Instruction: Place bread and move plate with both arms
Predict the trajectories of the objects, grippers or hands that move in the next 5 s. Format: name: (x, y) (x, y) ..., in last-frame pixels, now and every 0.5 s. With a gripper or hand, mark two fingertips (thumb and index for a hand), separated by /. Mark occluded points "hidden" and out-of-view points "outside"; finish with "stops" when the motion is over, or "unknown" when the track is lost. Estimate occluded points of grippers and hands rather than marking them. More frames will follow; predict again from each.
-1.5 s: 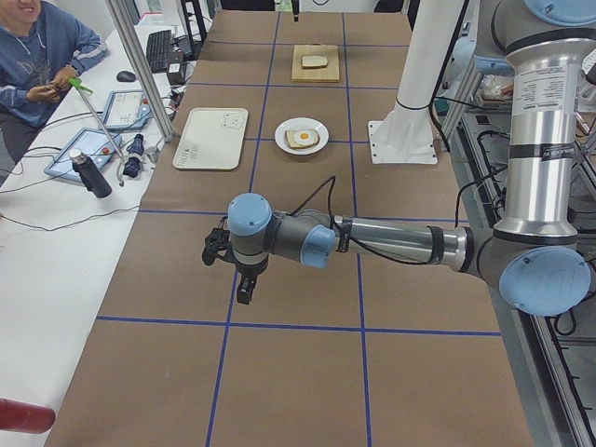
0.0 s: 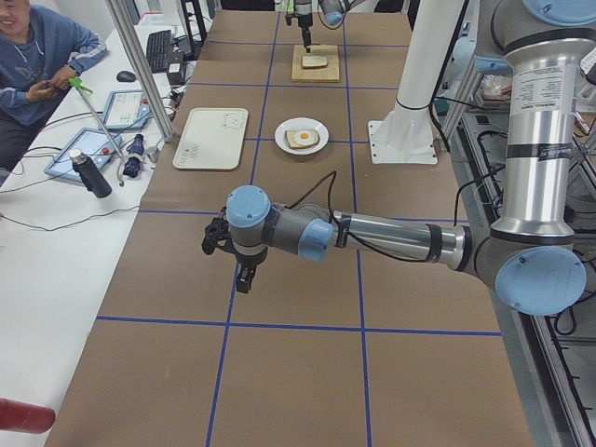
plain bread slice: (315, 61) (315, 61) (315, 61) (315, 62) (315, 63) (311, 65) (304, 68) (298, 71) (298, 89) (305, 113) (308, 124)
robot's left gripper: (247, 287)/(258, 257) (245, 280)/(257, 251) (247, 279)/(258, 250) (249, 278)/(260, 249) (249, 278)/(261, 249) (249, 270)/(258, 240) (248, 260)/(256, 230) stops
robot's right gripper: (310, 52)/(308, 47) (313, 56)/(311, 52) (313, 58)/(312, 56) (313, 59)/(312, 57) (313, 58)/(313, 57) (311, 54)/(311, 54) (307, 50)/(307, 50) (293, 53)/(293, 53) (294, 77)/(294, 77) (303, 104)/(303, 104) (303, 116)/(303, 116)

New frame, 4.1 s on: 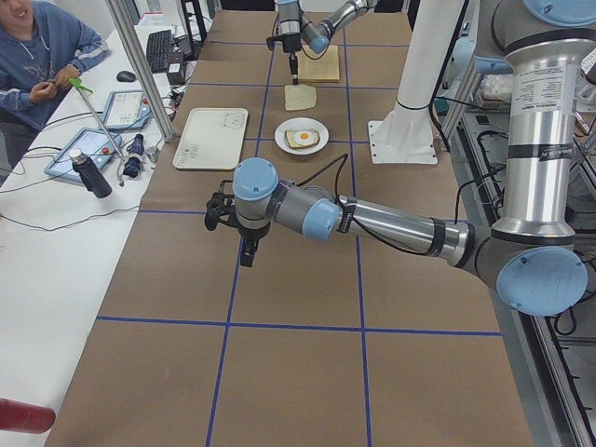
plain bread slice: (300, 97) (307, 119) (307, 125) (306, 129) stops
robot's left gripper: (249, 261)/(256, 230) (249, 261)/(257, 231) (250, 259)/(258, 229) (251, 258)/(258, 228) (251, 257)/(258, 227) (254, 244)/(258, 214) (276, 199)/(273, 173) (298, 172)/(292, 149) (306, 164)/(299, 143) stops
robot's right gripper: (297, 86)/(297, 86) (304, 109)/(304, 109) (303, 118)/(303, 118) (302, 120)/(302, 120) (302, 121)/(301, 121) (296, 113)/(294, 112) (274, 77)/(275, 77) (274, 61)/(275, 60) (280, 52)/(279, 47) (283, 36)/(279, 30) (284, 26)/(280, 19)

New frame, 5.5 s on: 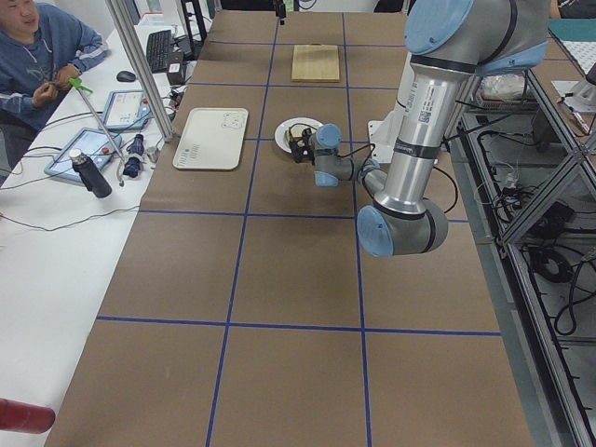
plain bread slice: (304, 133) (304, 133) (304, 133) (304, 133) (304, 132) (303, 129) (300, 123) (287, 122) (258, 130) (229, 139) (214, 141)
round white plate: (302, 136) (302, 136) (302, 136) (302, 136) (301, 135) (300, 132) (298, 126) (285, 125) (256, 134) (228, 143) (213, 146)
bread slice with fried egg: (302, 139) (302, 139) (302, 139) (302, 139) (302, 138) (301, 135) (299, 129) (286, 128) (258, 137) (229, 145) (215, 147)
robot's left gripper: (310, 159)/(305, 142) (312, 157)/(308, 145) (313, 156)/(310, 145) (314, 153)/(312, 146) (315, 152)/(313, 146) (315, 148)/(314, 146) (313, 141)/(312, 139) (304, 129)/(304, 128) (273, 139)/(272, 138) (246, 150)/(245, 149) (236, 149)/(235, 148)

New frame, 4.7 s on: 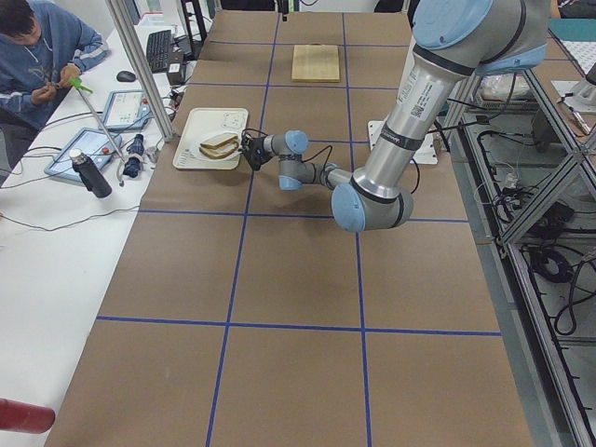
human hand on the left: (50, 86)/(55, 90) (57, 87)/(61, 92) (60, 87)/(63, 92) (60, 85)/(63, 91) (60, 84)/(64, 89) (62, 82)/(66, 87) (60, 84)/(64, 89) (58, 87)/(63, 91) (60, 86)/(64, 90) stops
robot's left gripper: (241, 151)/(240, 150) (233, 147)/(233, 147) (232, 148)/(230, 146) (242, 149)/(232, 135) (254, 152)/(242, 133) (258, 181)/(248, 157) (254, 247)/(253, 220) (236, 291)/(247, 267) (240, 285)/(250, 257) (252, 279)/(260, 250) (252, 277)/(260, 248)
robot's right gripper: (287, 21)/(282, 12) (287, 21)/(282, 13) (287, 21)/(282, 13) (286, 22)/(282, 14) (286, 22)/(282, 14) (283, 23)/(279, 14) (277, 17)/(273, 8) (275, 4)/outside (281, 10)/(279, 1) (280, 16)/(278, 8) (281, 22)/(278, 14)

